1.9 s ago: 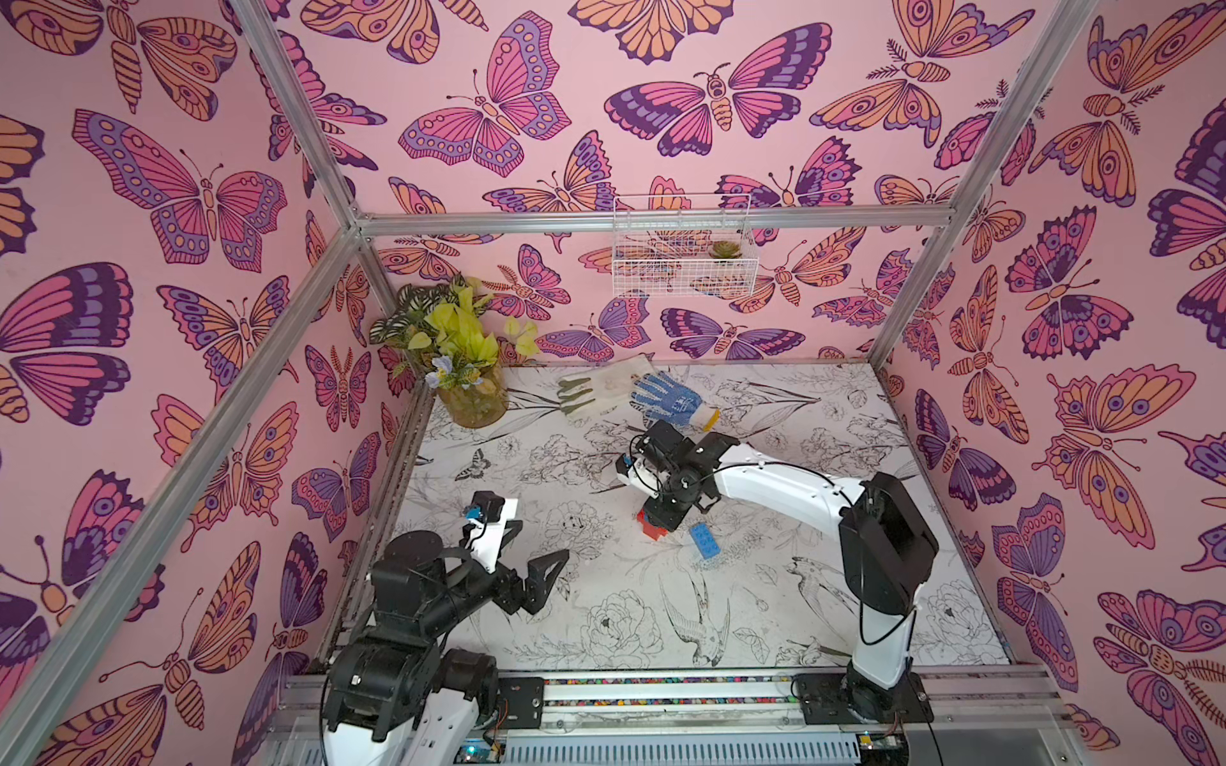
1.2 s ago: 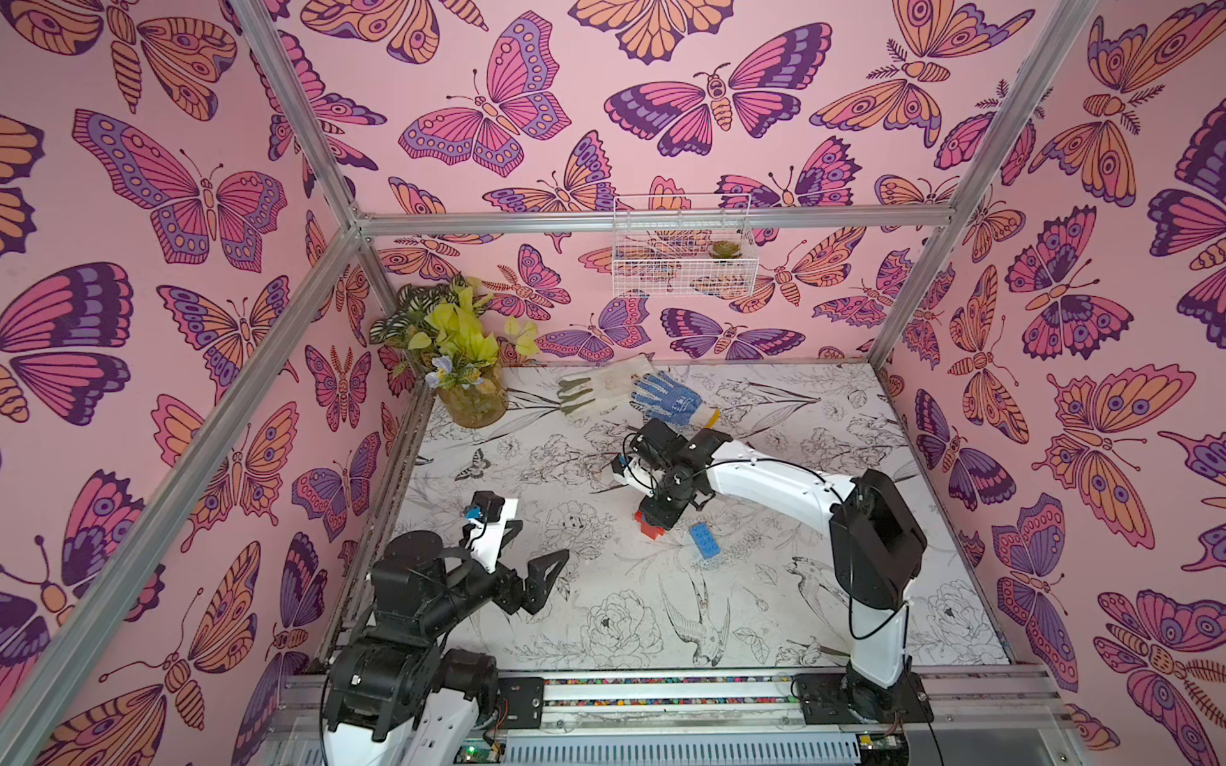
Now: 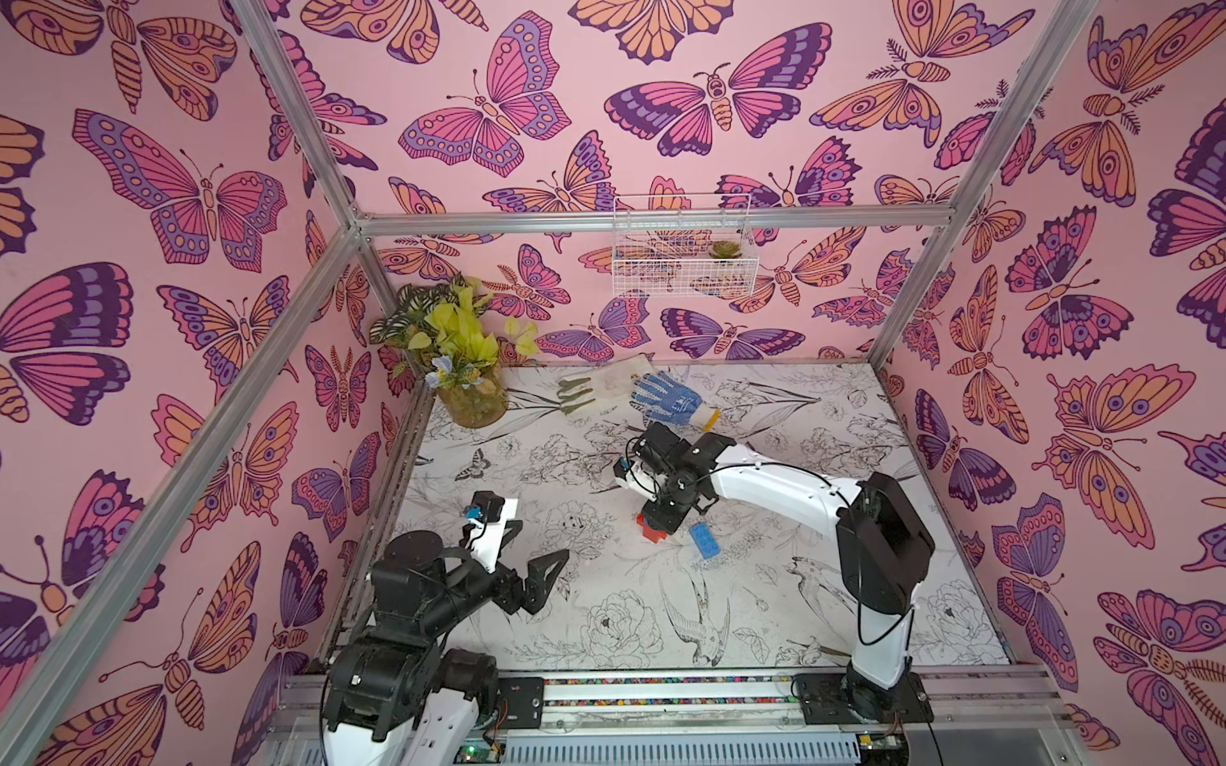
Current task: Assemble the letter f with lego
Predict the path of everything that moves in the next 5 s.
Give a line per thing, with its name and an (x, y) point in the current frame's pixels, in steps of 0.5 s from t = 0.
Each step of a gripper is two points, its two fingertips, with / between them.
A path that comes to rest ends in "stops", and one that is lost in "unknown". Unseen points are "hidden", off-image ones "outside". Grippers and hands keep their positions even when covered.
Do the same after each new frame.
long light blue lego brick: (705, 540) (705, 540) (705, 540) (705, 540) (705, 540) (705, 540) (705, 540) (705, 540) (706, 539) (707, 530) (704, 512)
robot's right gripper: (652, 527)/(661, 514) (656, 540)/(668, 519) (658, 520)/(674, 497) (689, 516)/(710, 497) (697, 525)/(718, 509) (692, 533)/(713, 518) (691, 539)/(710, 523) (692, 541)/(709, 528) (695, 541)/(707, 531) (697, 538)/(709, 529) (692, 509)/(703, 498)

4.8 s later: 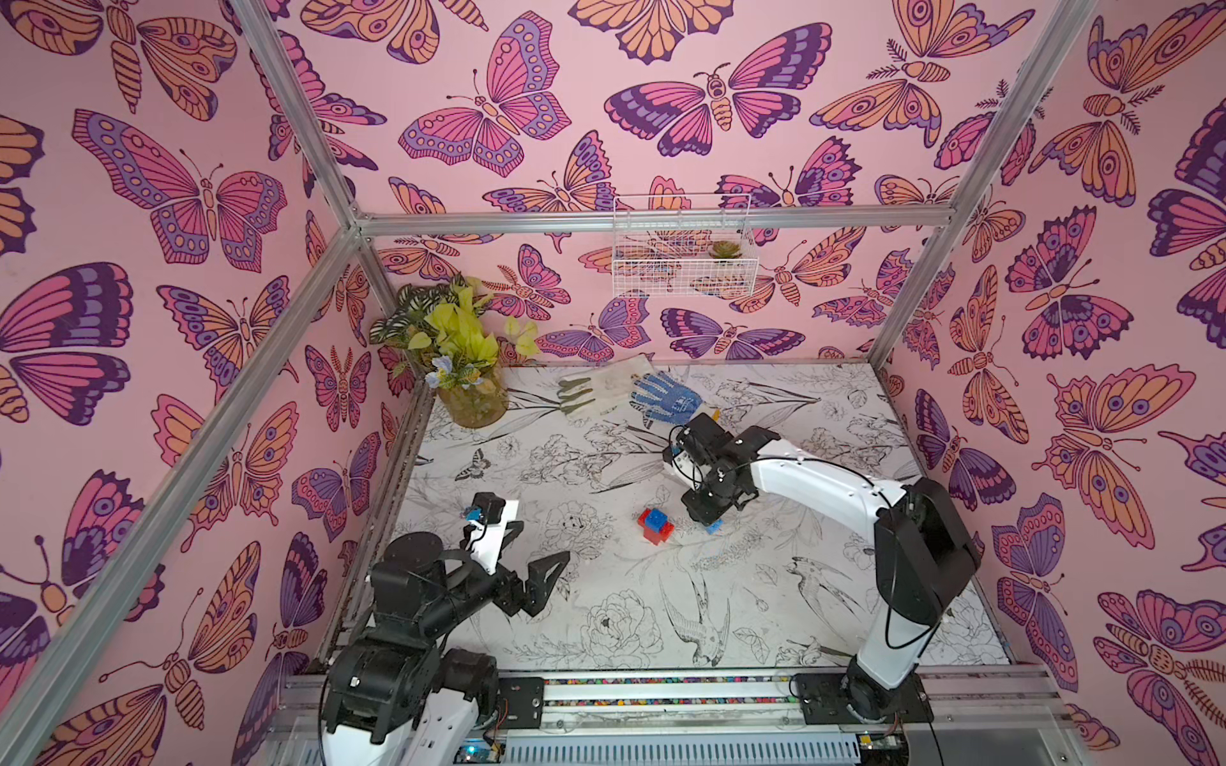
long light blue lego brick: (707, 519) (699, 501) (692, 501) (677, 513) (670, 519) stops
robot's right gripper: (693, 518)/(705, 507) (686, 500)/(697, 488) (679, 500)/(689, 488) (663, 514)/(672, 501) (660, 525)/(667, 511) stops

